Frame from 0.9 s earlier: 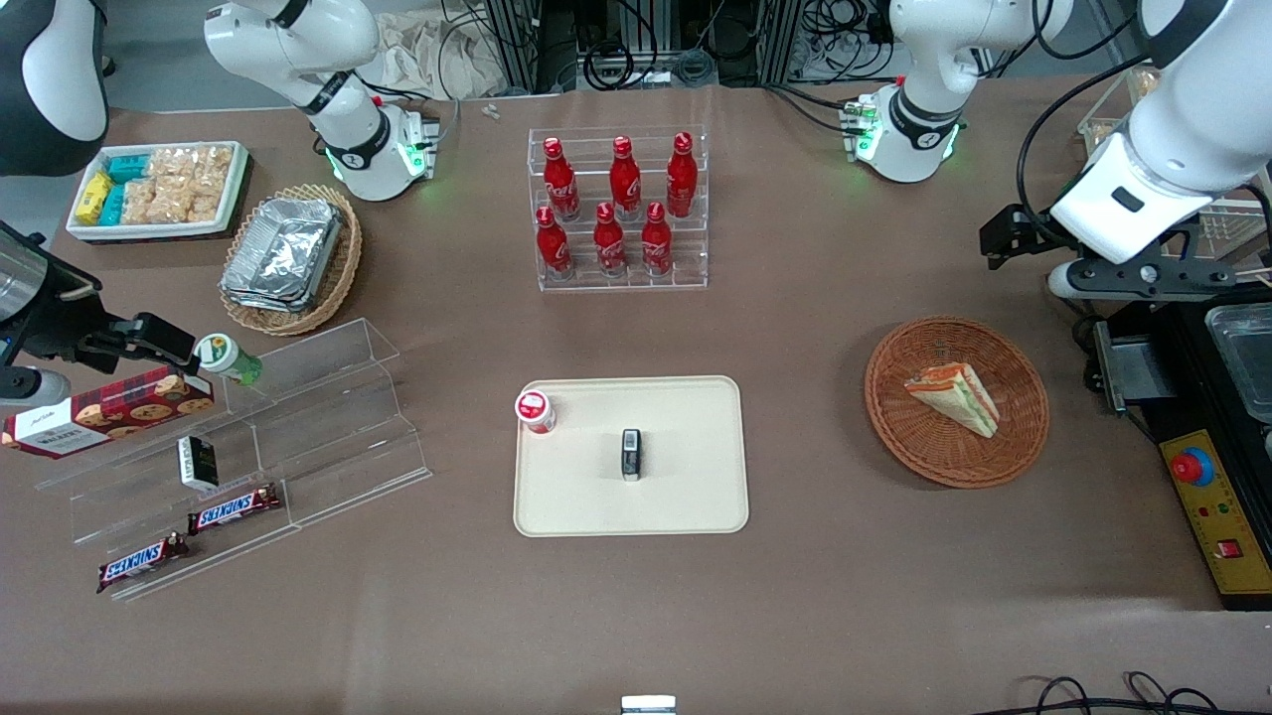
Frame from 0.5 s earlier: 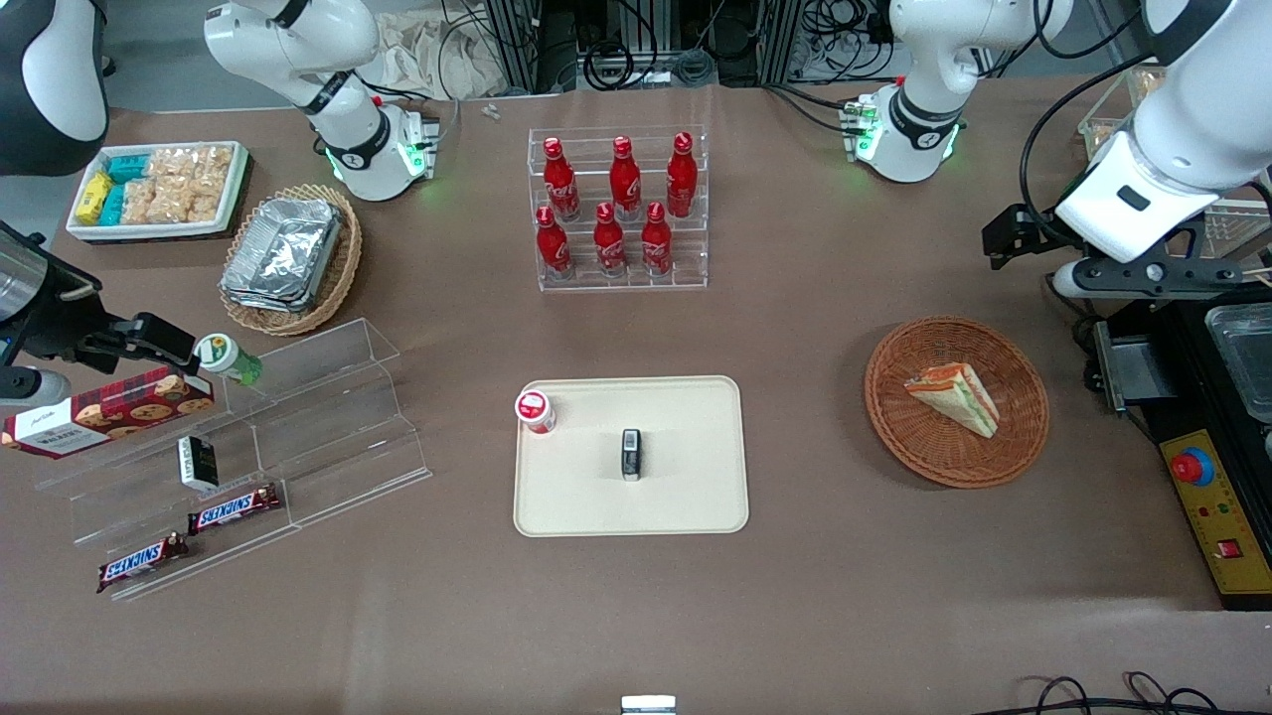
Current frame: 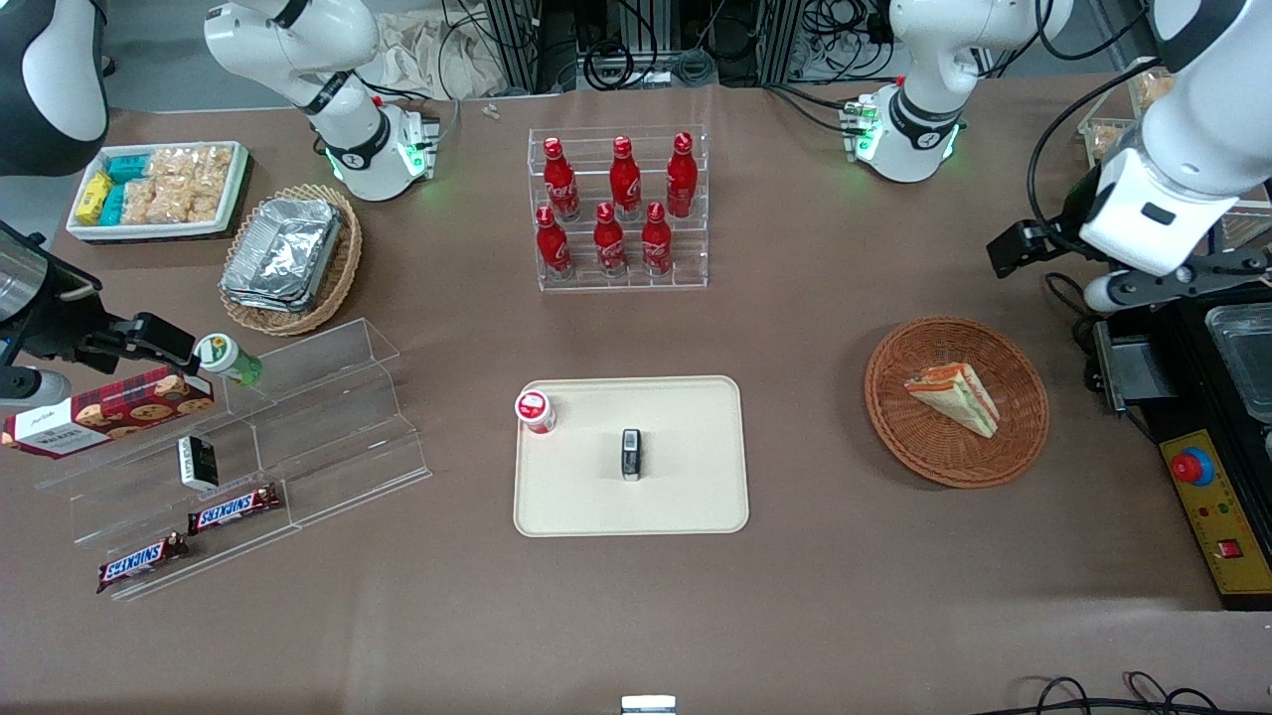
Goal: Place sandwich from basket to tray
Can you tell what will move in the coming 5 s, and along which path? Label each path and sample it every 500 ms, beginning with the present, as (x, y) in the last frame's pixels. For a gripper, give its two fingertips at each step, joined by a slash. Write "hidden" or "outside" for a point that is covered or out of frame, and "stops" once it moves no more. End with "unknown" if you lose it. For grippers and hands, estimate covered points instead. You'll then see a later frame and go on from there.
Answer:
triangular sandwich: (956, 397) (956, 397) (956, 397) (956, 397) (956, 397) (956, 397) (956, 397) (959, 395) (976, 385) (963, 371) (882, 373)
gripper: (998, 273)/(1077, 257) (1034, 309)/(1090, 267) (1017, 351)/(1051, 303) (973, 383)/(1004, 335) (961, 395)/(988, 347) (952, 396)/(977, 350) (949, 408)/(972, 366) (951, 398)/(959, 383) (971, 384)/(977, 375) (976, 365)/(984, 358) (871, 356)/(881, 352)

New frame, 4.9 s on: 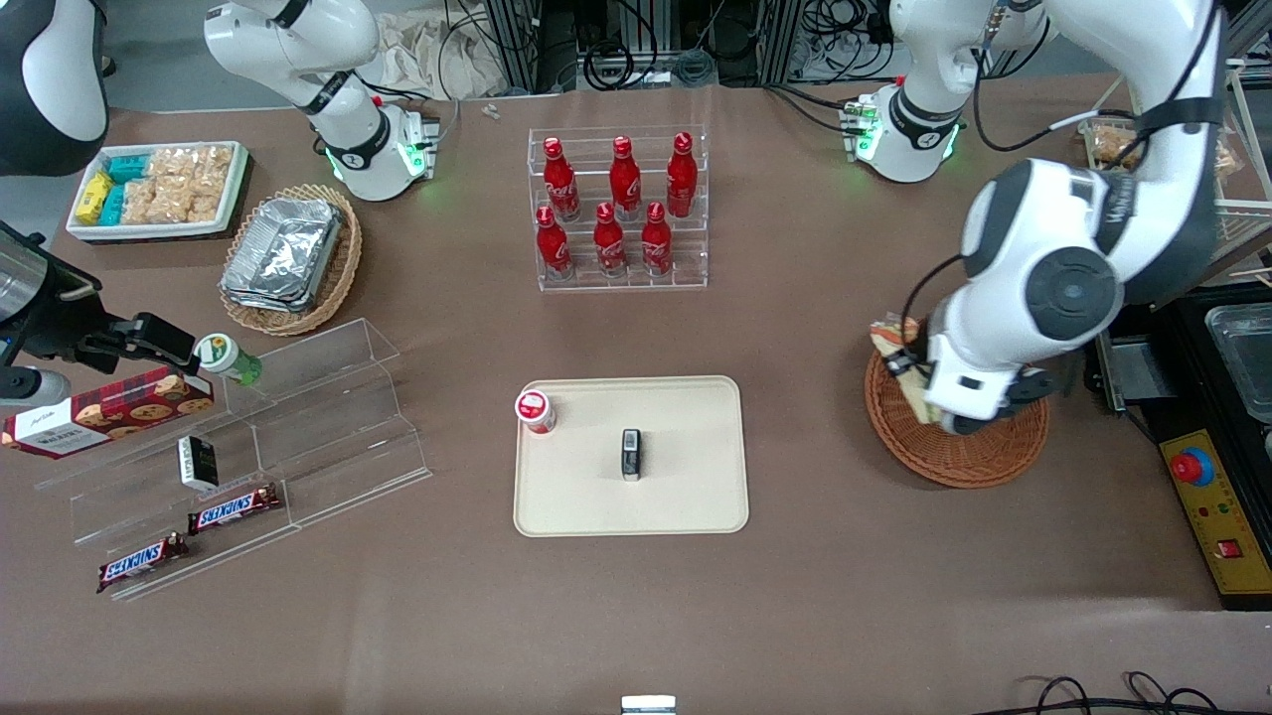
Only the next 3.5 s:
triangular sandwich: (908, 367) (816, 387) (740, 413) (722, 432) (715, 441) stops
gripper: (907, 359)/(917, 354) (805, 364)/(816, 362) (728, 393)/(737, 393) (713, 424)/(722, 424) (703, 430)/(732, 431) (693, 439)/(748, 439) (749, 405)/(814, 399) (878, 370)/(952, 363)

